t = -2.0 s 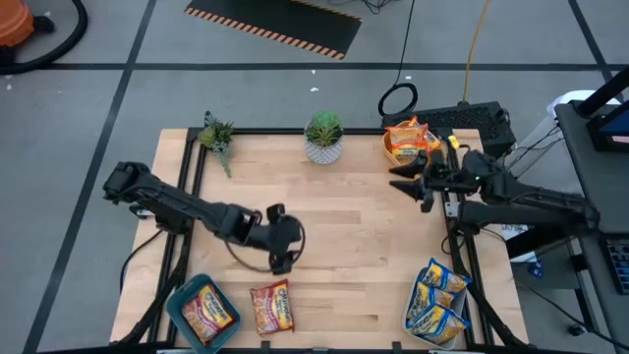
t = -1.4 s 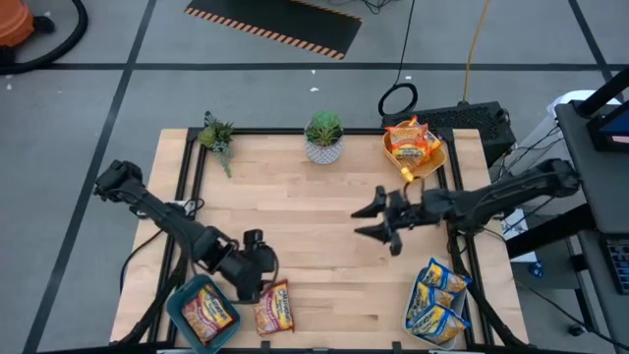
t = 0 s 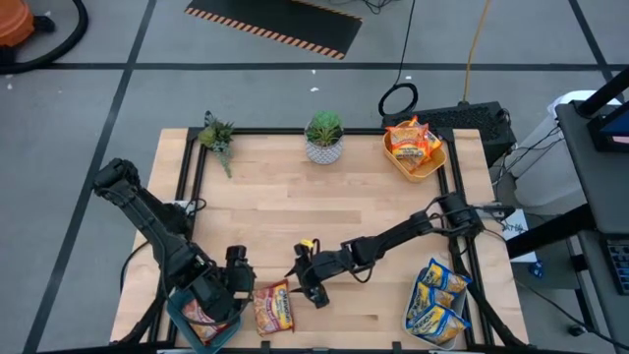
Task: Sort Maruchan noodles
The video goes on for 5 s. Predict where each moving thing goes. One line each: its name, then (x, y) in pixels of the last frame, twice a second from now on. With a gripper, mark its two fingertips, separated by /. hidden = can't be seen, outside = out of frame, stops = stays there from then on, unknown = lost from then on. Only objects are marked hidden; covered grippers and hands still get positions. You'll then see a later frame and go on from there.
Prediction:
red Maruchan noodle packet: (272, 308) (272, 309) (272, 309) (273, 304) (275, 294) (281, 278) (284, 267) (286, 264) (288, 262) stops
robot's left gripper: (256, 278)/(253, 300) (256, 276)/(254, 298) (256, 276)/(255, 298) (257, 275)/(255, 297) (260, 270)/(259, 292) (273, 259)/(275, 281) (282, 250)/(286, 271) (282, 247)/(286, 266) (285, 249)/(289, 268) (288, 246)/(293, 264) (289, 247)/(292, 263)
robot's right gripper: (290, 291)/(286, 277) (289, 286)/(285, 274) (287, 291)/(282, 279) (285, 285)/(285, 284) (284, 273)/(284, 273) (290, 261)/(290, 261) (293, 256)/(293, 256) (295, 249)/(295, 249) stops

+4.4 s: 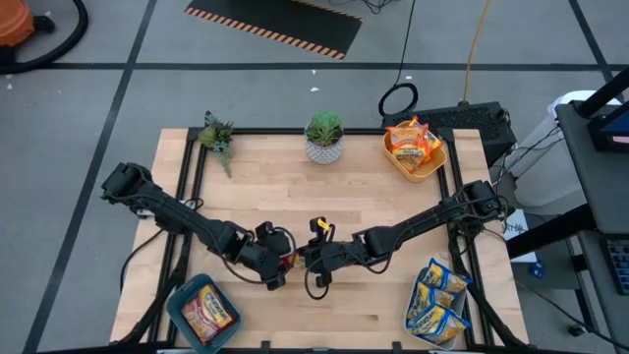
red Maruchan noodle packet: (290, 260) (290, 258) (288, 257) (288, 257) (290, 256) (290, 256) (286, 258) (267, 271) (230, 295) (218, 300) (207, 306)
robot's left gripper: (288, 247)/(292, 266) (289, 247)/(292, 264) (289, 252)/(291, 262) (290, 252)/(292, 259) (290, 246)/(295, 260) (291, 251)/(293, 260) (289, 253)/(290, 261) (263, 267)/(262, 276) (218, 299)/(215, 308) (200, 301)/(198, 310) (194, 310)/(193, 319)
robot's right gripper: (296, 249)/(296, 249) (296, 247)/(296, 247) (296, 246)/(296, 246) (296, 246)/(296, 246) (296, 244)/(296, 244) (297, 244)/(297, 244) (305, 246)/(305, 240) (343, 259)/(342, 249) (348, 272)/(347, 262) stops

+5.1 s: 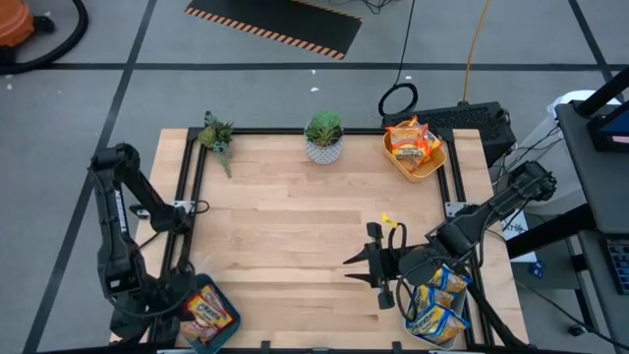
red Maruchan noodle packet: (204, 307) (204, 309) (203, 310) (214, 322) (217, 325) (217, 325) (215, 323) (212, 321) stops
robot's left gripper: (194, 311)/(194, 320) (196, 308)/(198, 321) (194, 308)/(195, 324) (195, 318)/(196, 334) (225, 309)/(223, 326) (230, 352)/outside (217, 341)/(215, 352) (237, 336)/(232, 347) (268, 295)/(264, 305) (284, 275)/(282, 281) (275, 265)/(273, 271)
robot's right gripper: (345, 274)/(344, 264) (342, 276)/(340, 266) (341, 275)/(340, 265) (341, 275)/(340, 265) (341, 275)/(340, 265) (342, 276)/(340, 265) (342, 276)/(340, 265) (342, 276)/(340, 265) (341, 272)/(341, 269) (346, 273)/(346, 273) (364, 260)/(364, 260)

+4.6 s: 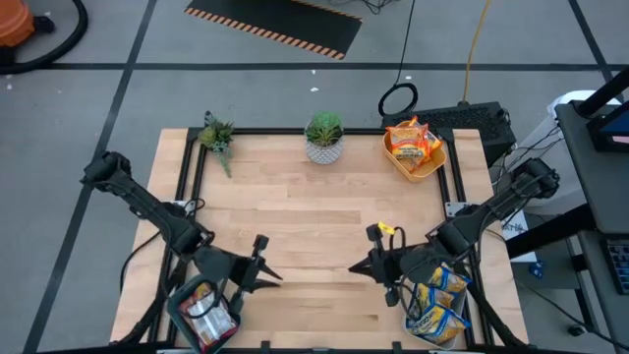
robot's left gripper: (283, 279)/(281, 285) (273, 260)/(271, 266) (263, 249)/(261, 255) (262, 249)/(260, 254) (264, 239)/(263, 244) (265, 230)/(265, 236) (265, 230)/(265, 236) (264, 233)/(263, 238) (257, 237)/(256, 242) (255, 238)/(254, 244) (250, 238)/(249, 243)
robot's right gripper: (349, 271)/(349, 271) (369, 257)/(369, 257) (384, 247)/(384, 247) (383, 240)/(383, 240) (382, 240)/(382, 240) (383, 230)/(383, 230) (390, 233)/(390, 233) (390, 232)/(390, 232) stops

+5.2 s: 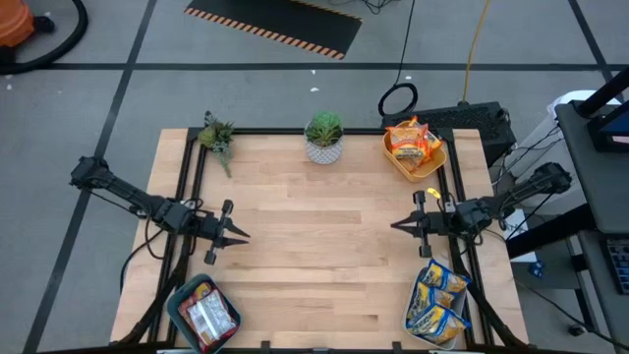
robot's right gripper: (390, 226)/(390, 226) (401, 237)/(401, 237) (397, 230)/(397, 230) (394, 219)/(394, 219) (393, 210)/(393, 210) (393, 208)/(393, 208) (393, 213)/(393, 213) (392, 209)/(392, 209) (393, 217)/(393, 217) stops

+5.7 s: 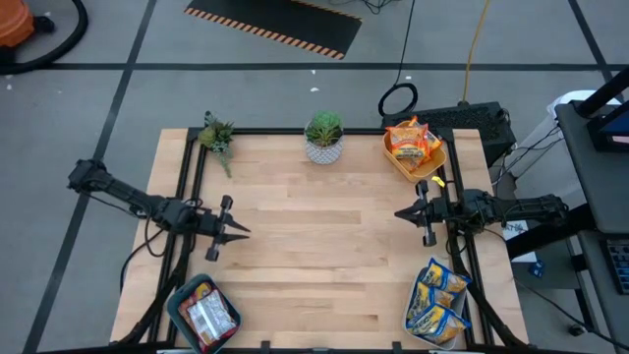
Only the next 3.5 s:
robot's left gripper: (251, 233)/(249, 239) (252, 223)/(251, 229) (250, 209)/(249, 215) (246, 207)/(246, 213) stops

